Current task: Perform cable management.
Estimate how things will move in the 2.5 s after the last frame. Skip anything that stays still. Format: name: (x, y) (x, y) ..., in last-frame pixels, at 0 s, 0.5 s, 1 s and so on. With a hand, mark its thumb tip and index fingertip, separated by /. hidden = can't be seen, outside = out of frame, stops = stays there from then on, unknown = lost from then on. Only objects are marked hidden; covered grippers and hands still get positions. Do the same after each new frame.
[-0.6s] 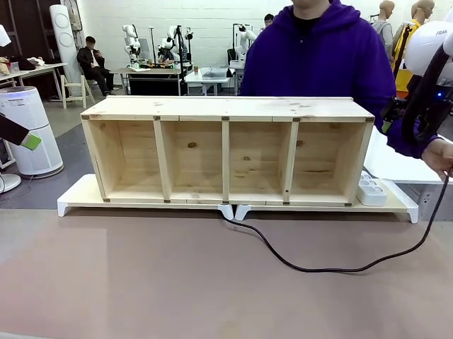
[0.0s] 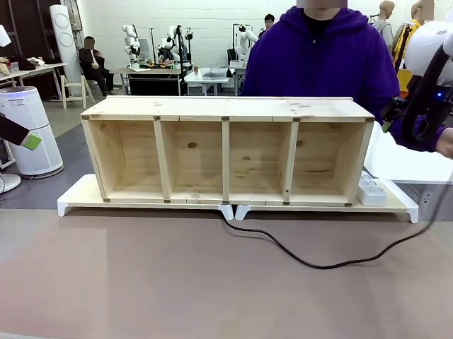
black power cable with plug: (353, 261) (354, 254) (355, 246) (354, 241) stops
human hand: (450, 150)/(452, 159) (418, 159)/(420, 169) (385, 169)/(389, 180) (365, 174)/(374, 186) (367, 176)/(381, 193) (368, 147)/(371, 156)

